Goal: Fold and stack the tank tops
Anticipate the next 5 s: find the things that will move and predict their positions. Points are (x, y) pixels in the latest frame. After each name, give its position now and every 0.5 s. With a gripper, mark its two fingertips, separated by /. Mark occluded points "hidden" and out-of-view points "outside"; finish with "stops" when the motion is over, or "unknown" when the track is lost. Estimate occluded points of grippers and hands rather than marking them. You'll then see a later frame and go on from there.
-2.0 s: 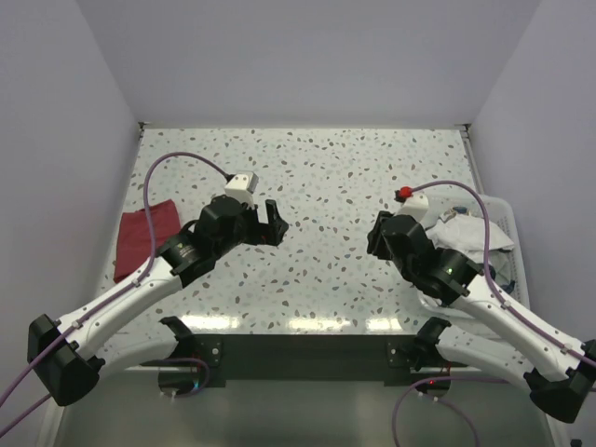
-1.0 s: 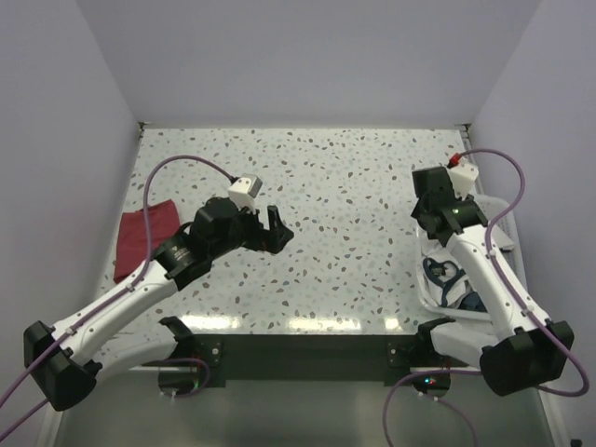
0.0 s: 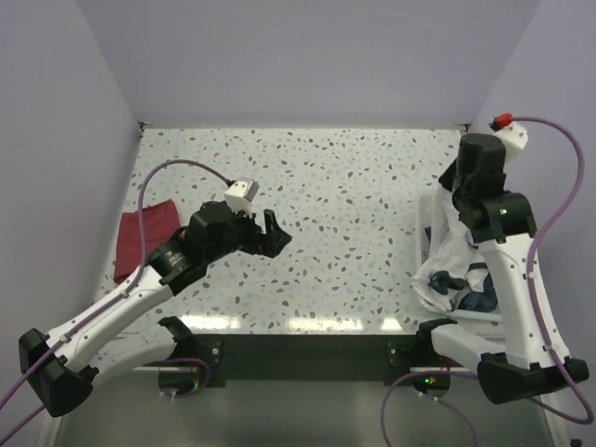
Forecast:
white printed tank top with navy trim: (453, 250) (398, 182) (350, 197) (301, 212) (300, 212) (300, 212) (300, 212) (300, 210) (306, 215) (307, 221) (307, 221)
robot's left gripper: (262, 228)/(290, 236) (241, 203)/(273, 206) (234, 201)/(267, 201) (243, 257)/(269, 255) (259, 271)/(277, 267) (268, 266)/(271, 265) (258, 255)/(258, 255) (245, 236)/(245, 236) (214, 208)/(214, 208) (217, 228)/(217, 228) (217, 230)/(217, 230)
robot's right gripper: (455, 170)/(455, 170) (390, 81)/(390, 81) (320, 115)/(321, 115) (364, 193)/(377, 196) (348, 239)/(359, 241) (339, 235)/(350, 238) (342, 228)/(352, 231) (352, 223)/(352, 223) (388, 199)/(389, 199) (375, 243)/(386, 246) (376, 260)/(376, 260)

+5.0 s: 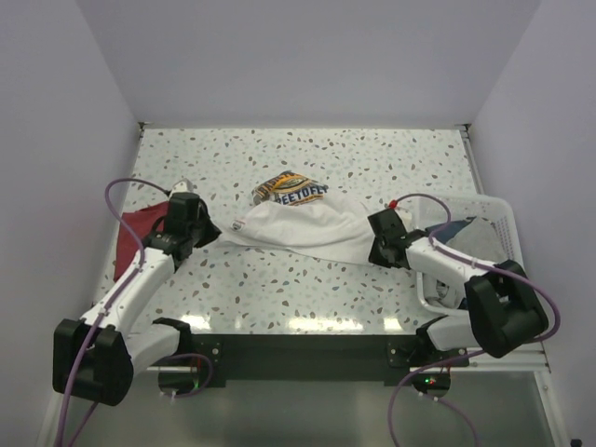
white printed tank top with navy trim: (307, 221) (304, 223) (303, 225) (303, 225) (303, 224) (301, 186) (308, 172) (300, 208) (293, 105) (296, 119) (303, 188)
robot's left gripper: (217, 230)/(217, 230) (225, 258)/(225, 258) (222, 265)/(235, 260) (234, 276)/(246, 272) (242, 268)/(242, 268) (209, 159)/(209, 159) (105, 75)/(105, 75) (176, 52)/(176, 52) outside (182, 63)/(182, 63) (222, 226)/(222, 226)
robot's right gripper: (375, 260)/(376, 260) (397, 210)/(397, 210) (397, 224)/(397, 224) (396, 225)/(396, 225) (393, 223)/(393, 223) (408, 151)/(408, 151) (525, 73)/(525, 73) (410, 57)/(410, 57) (372, 28)/(372, 28) (397, 91)/(397, 91) (392, 227)/(392, 227)

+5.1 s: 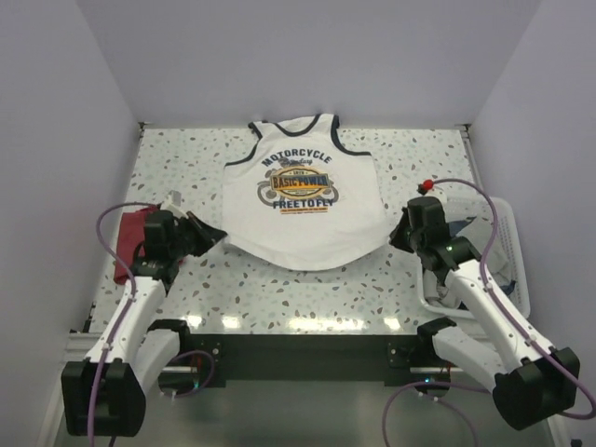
white printed tank top with navy trim: (304, 196) (305, 209) (305, 213) (305, 213) (305, 213) (305, 213) (305, 213) (305, 213) (306, 214) stops
robot's left gripper: (224, 233)/(224, 233) (223, 269)/(223, 269) (217, 276)/(227, 269) (212, 228)/(223, 221) (187, 183)/(198, 175) (158, 155)/(167, 145) (162, 152)/(171, 142) (165, 156)/(174, 146) (177, 172)/(185, 163) (213, 203)/(223, 196) (221, 206)/(230, 199)
robot's right gripper: (392, 234)/(392, 234) (395, 269)/(395, 269) (391, 265)/(404, 271) (330, 270)/(341, 269) (226, 289)/(232, 285) (209, 294)/(215, 290) (219, 292)/(225, 288) (220, 288)/(226, 284) (235, 292)/(235, 292) (246, 304)/(246, 304) (251, 303)/(251, 303)

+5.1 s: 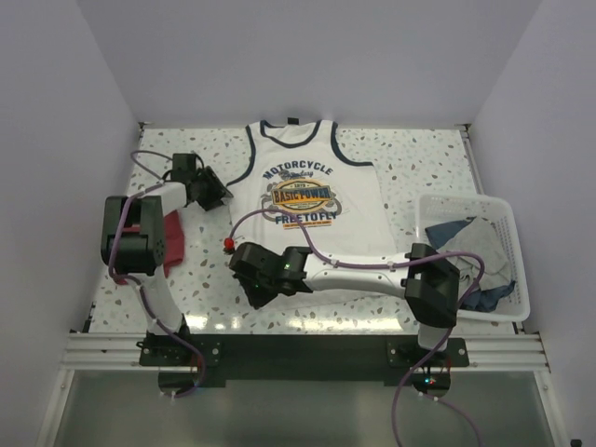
white printed tank top with navy trim: (306, 219) (306, 219) (285, 227) (282, 230) (289, 229) (293, 228) stops
robot's left gripper: (223, 202)/(231, 195) (230, 191)/(231, 190) (207, 189)/(207, 189) (207, 179)/(207, 179) (249, 176)/(249, 176) (261, 182)/(261, 182) (265, 182)/(265, 182) (264, 184)/(275, 180) (261, 171)/(273, 167) (288, 236)/(300, 235) (333, 269)/(345, 273)
robot's right gripper: (251, 302)/(251, 302) (251, 301)/(251, 301) (216, 316)/(216, 316) (219, 312)/(219, 312) (259, 314)/(259, 314) (273, 315)/(273, 315) (277, 318)/(277, 318) (276, 318)/(281, 316) (307, 254)/(316, 253) (348, 195)/(357, 197) (344, 184)/(353, 185)

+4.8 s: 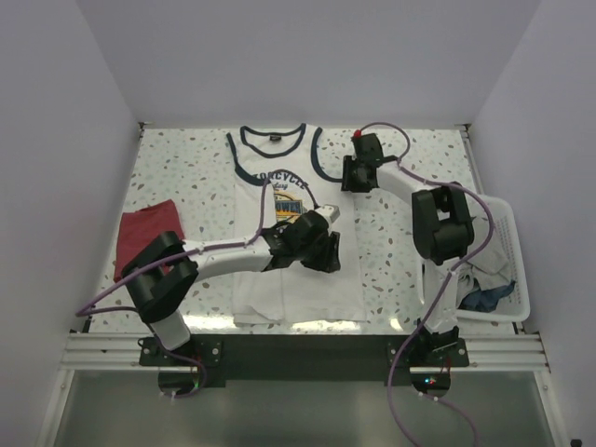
robot's left gripper: (326, 262)/(339, 265) (350, 288)/(361, 294) (355, 311)/(367, 319) (364, 315)/(365, 315) (360, 310)/(360, 310) (346, 314)/(346, 314) (320, 314)/(320, 314) (297, 318)/(297, 318) (289, 321)/(289, 321) (283, 319)/(287, 320) (290, 284)/(303, 285)
robot's right gripper: (343, 189)/(352, 190) (347, 186)/(350, 187) (349, 186)/(349, 186) (350, 185)/(350, 185) (361, 185)/(361, 185) (367, 186)/(367, 186) (341, 171)/(341, 171) (314, 179)/(314, 179) (303, 177)/(303, 177) (295, 177)/(297, 177) (296, 179)/(308, 180)

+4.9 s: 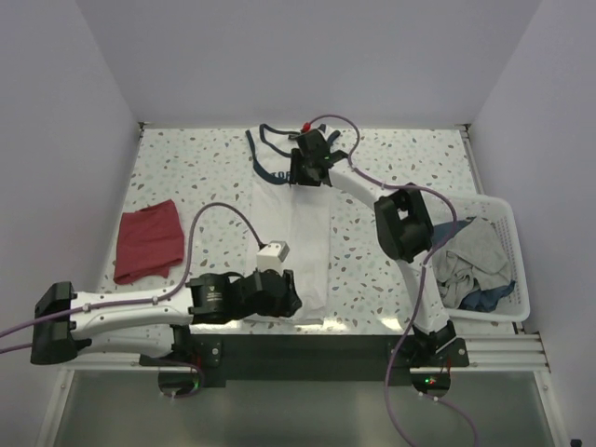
robot's left gripper: (287, 299)/(301, 302) (281, 207)/(290, 206) (300, 201)/(307, 201) (298, 194)/(303, 193) (298, 187)/(304, 186) (298, 181)/(309, 180) (242, 242)/(252, 239) (239, 279)/(251, 274) (243, 288)/(253, 284) (247, 295)/(256, 291) (254, 301)/(254, 301)
robot's right gripper: (292, 181)/(303, 182) (324, 212)/(334, 213) (311, 280)/(320, 279) (312, 315)/(320, 313) (319, 311)/(329, 310) (331, 263)/(343, 264) (329, 291)/(340, 290) (319, 302)/(330, 301) (319, 304)/(330, 303) (319, 302)/(323, 302) (327, 304)/(327, 304)

